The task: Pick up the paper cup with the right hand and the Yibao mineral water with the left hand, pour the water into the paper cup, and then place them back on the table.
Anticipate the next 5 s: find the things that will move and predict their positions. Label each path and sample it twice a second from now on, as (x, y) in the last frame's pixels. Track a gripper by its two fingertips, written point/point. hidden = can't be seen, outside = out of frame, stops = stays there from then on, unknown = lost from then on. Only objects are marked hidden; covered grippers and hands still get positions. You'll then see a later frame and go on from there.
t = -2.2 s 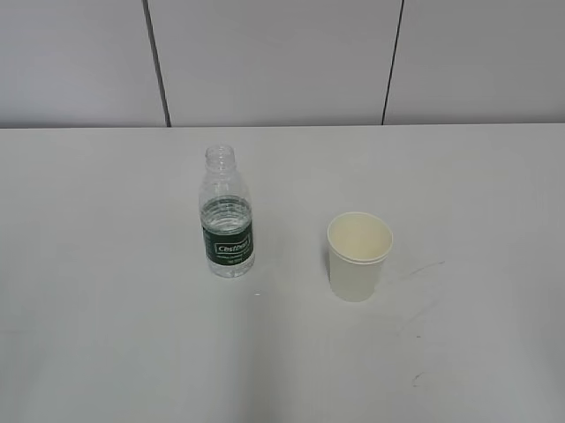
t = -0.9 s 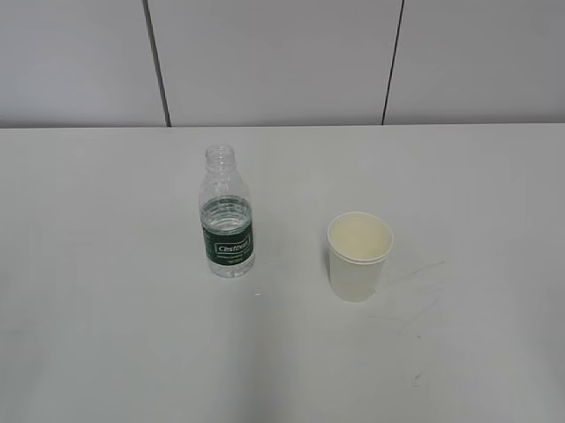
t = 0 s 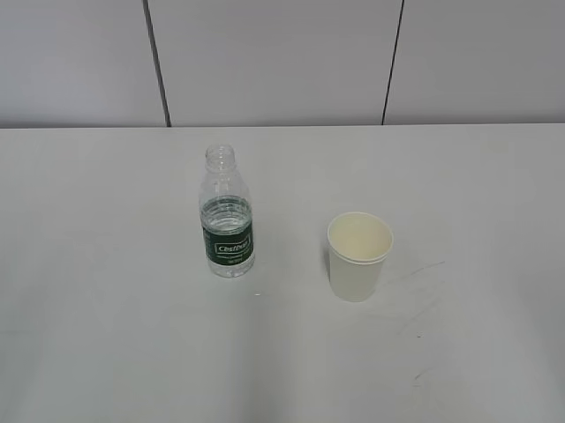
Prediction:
robot's left gripper: outside outside outside outside outside outside outside outside outside (23, 219)/(57, 228) (58, 281)/(87, 289)
robot's right gripper: outside outside outside outside outside outside outside outside (525, 227)/outside (459, 269)/(503, 250) (445, 315)/(486, 295)

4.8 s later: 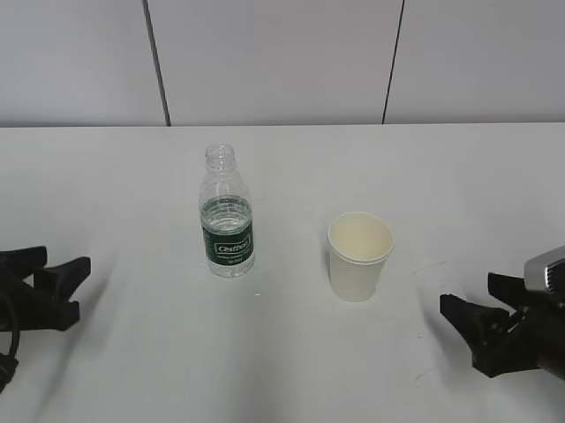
white paper cup: (358, 256) (358, 256) (358, 256) (358, 256) (358, 256) (358, 256) (358, 256) (348, 258) (345, 255) stops
robot's left gripper: (51, 257)/(82, 265) (61, 282)/(91, 290) (82, 253)/(118, 268) (116, 237)/(149, 259) (145, 234)/(175, 257) (146, 235)/(176, 258) (146, 236)/(176, 258) (146, 235)/(176, 258) (150, 236)/(180, 259) (172, 230)/(202, 251) (202, 223)/(230, 246)
robot's right gripper: (447, 305)/(488, 286) (440, 318)/(479, 297) (415, 302)/(451, 275) (393, 307)/(426, 276) (375, 297)/(404, 264) (365, 288)/(391, 252) (355, 296)/(377, 260) (325, 297)/(345, 261) (322, 288)/(340, 257) (324, 283)/(342, 254) (324, 282)/(343, 254)

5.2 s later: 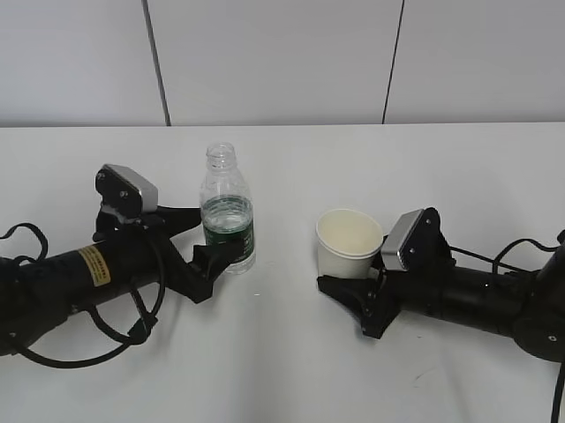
clear water bottle with green label: (228, 214) (227, 214) (227, 213) (221, 209) (219, 204) (220, 193) (221, 180) (222, 175) (224, 174) (230, 161) (230, 162)
white paper cup: (348, 251) (348, 251) (348, 251) (348, 252) (341, 251) (318, 253) (292, 257) (278, 261) (277, 266) stops
robot's left gripper: (209, 222)/(236, 243) (220, 222)/(247, 242) (223, 216)/(249, 234) (224, 216)/(245, 230) (222, 214)/(240, 226) (221, 178)/(239, 197) (221, 165)/(237, 190) (223, 164)/(236, 190) (224, 162)/(234, 189) (229, 140)/(237, 166) (230, 139)/(236, 165)
robot's right gripper: (324, 282)/(343, 253) (324, 282)/(343, 253) (324, 282)/(343, 253) (324, 282)/(343, 254) (317, 290)/(333, 260) (284, 295)/(296, 259) (264, 295)/(275, 258) (258, 300)/(270, 262) (258, 307)/(269, 268) (259, 306)/(269, 268) (262, 303)/(274, 266)

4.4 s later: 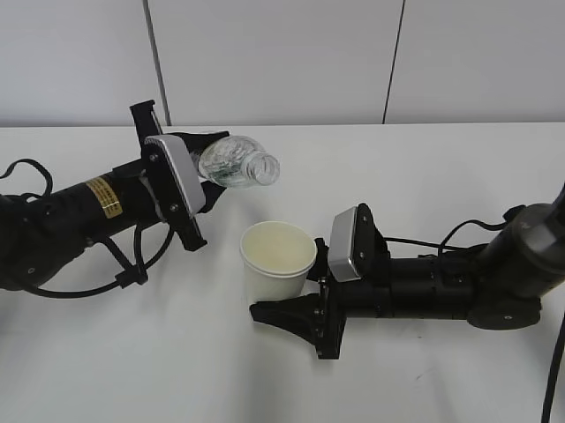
robot's left gripper: (228, 142)/(237, 168) (230, 140)/(237, 166) (230, 139)/(234, 164) (228, 137)/(231, 161) (228, 137)/(230, 161) stops

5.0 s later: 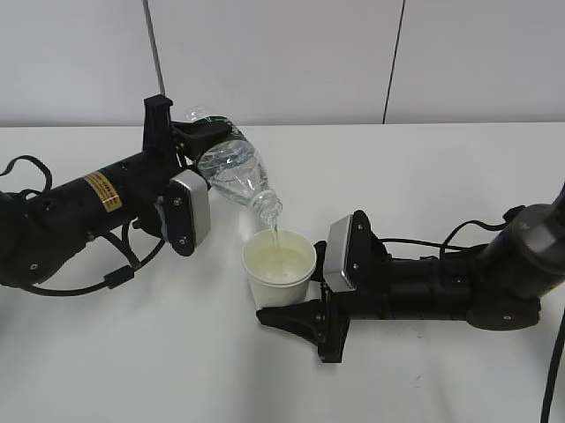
clear water bottle with green label: (230, 162) (222, 163) (215, 164) (224, 182) (256, 220) (277, 240) (283, 237) (289, 235) (290, 237) (289, 238) (285, 240)
white paper cup: (279, 274) (281, 269) (283, 263) (298, 249) (329, 224) (348, 211) (352, 213) (356, 215) stops
robot's left gripper: (228, 133)/(230, 157) (226, 132)/(232, 158) (220, 138)/(237, 153) (221, 203)/(236, 218) (253, 235)/(265, 255) (293, 241)/(306, 262) (296, 247)/(310, 267) (290, 239)/(307, 261) (290, 239)/(310, 265) (289, 241)/(309, 266) (283, 246)/(306, 274)
robot's right gripper: (264, 312)/(274, 272) (265, 311)/(274, 271) (265, 311)/(274, 270) (285, 276)/(301, 243) (320, 241)/(340, 215) (323, 242)/(344, 217) (328, 238)/(351, 215) (332, 239)/(357, 218) stops

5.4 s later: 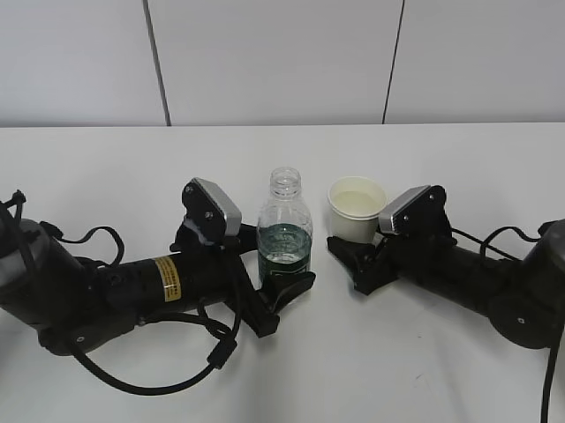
robot's left gripper: (281, 245)/(307, 275) (270, 253)/(297, 283) (230, 251)/(257, 276) (166, 225)/(198, 240) (127, 220)/(162, 230) (110, 204)/(147, 212) (71, 193)/(112, 202) (34, 226)/(80, 235) outside/(27, 233) outside outside
robot's right gripper: (333, 243)/(361, 220) (341, 259)/(371, 237) (357, 270)/(389, 250) (410, 248)/(450, 240) (440, 235)/(484, 234) (464, 213)/(511, 217) (439, 209)/(484, 210) (471, 208)/(517, 199) (497, 196)/(543, 184) (547, 192)/outside outside

